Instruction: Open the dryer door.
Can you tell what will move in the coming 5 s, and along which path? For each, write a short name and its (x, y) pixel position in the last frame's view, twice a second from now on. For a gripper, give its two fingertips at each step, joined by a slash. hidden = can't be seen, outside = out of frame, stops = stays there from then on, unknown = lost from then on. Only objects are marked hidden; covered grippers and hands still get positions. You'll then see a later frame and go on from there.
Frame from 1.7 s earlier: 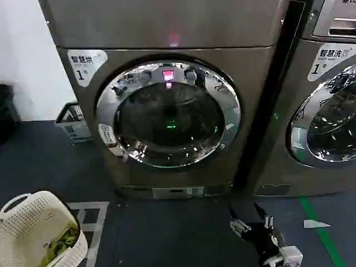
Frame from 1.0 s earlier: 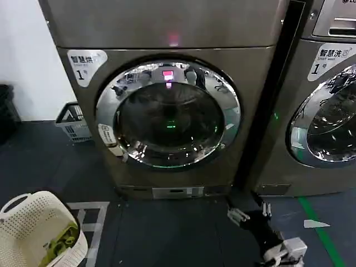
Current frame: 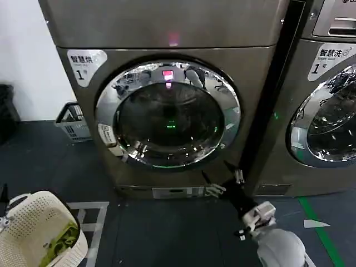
left gripper: (0, 185)/(6, 183) (0, 185)/(9, 184) (0, 185)/(12, 185) (0, 185)/(14, 185) stops
right gripper: (201, 171)/(224, 161) (187, 165)/(209, 153) (172, 158)/(193, 145) (157, 152)/(179, 137) (142, 147)/(165, 128) (133, 145)/(155, 125) (121, 143)/(148, 123) (113, 142)/(139, 122) (106, 141)/(131, 121) (99, 141)/(124, 120) (95, 145)/(119, 122)

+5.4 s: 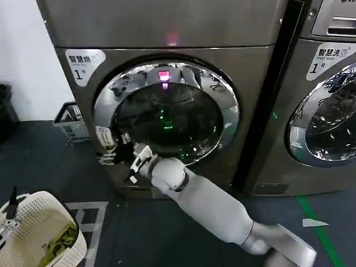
round chrome and glass dryer door: (166, 116) (163, 121) (160, 128) (159, 136) (160, 147) (164, 154) (171, 158) (176, 161) (177, 162) (179, 164) (224, 179)
left gripper: (0, 185)/(15, 185) (0, 184)/(11, 185) (0, 177)/(7, 180) (9, 162)/(25, 170) (32, 142)/(58, 155) (54, 130)/(83, 147) (82, 129)/(107, 150) (117, 136)/(139, 162) (140, 144)/(155, 172) (162, 141)/(176, 171) (194, 151)/(205, 177)
right gripper: (91, 151)/(115, 126) (89, 167)/(110, 136) (87, 184)/(108, 149) (90, 205)/(110, 165) (98, 233)/(117, 185) (110, 251)/(126, 199) (128, 252)/(141, 200) (149, 236)/(162, 188) (197, 195)/(218, 166) (258, 183)/(285, 166) (353, 209)/(355, 195)

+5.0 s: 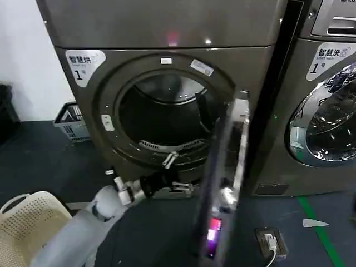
round chrome and glass dryer door: (224, 179) (280, 181) (301, 174) (310, 160) (313, 153) stops
left gripper: (194, 151)/(205, 177) (229, 152)/(240, 183) (256, 152)/(269, 185) (269, 152)/(281, 180) (277, 151)/(289, 180) (259, 158)/(274, 187) (207, 158)/(221, 188) (131, 155)/(154, 170) (97, 173)/(110, 185) (72, 197)/(73, 208) (51, 215)/(44, 227)

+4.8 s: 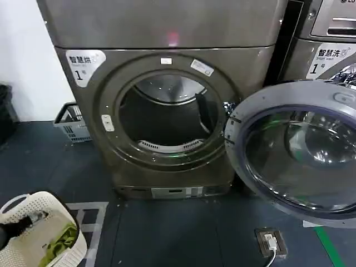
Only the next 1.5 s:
left gripper: (57, 212)/(51, 221) (42, 219)/(33, 235) (33, 225)/(18, 246) (34, 228)/(12, 250)

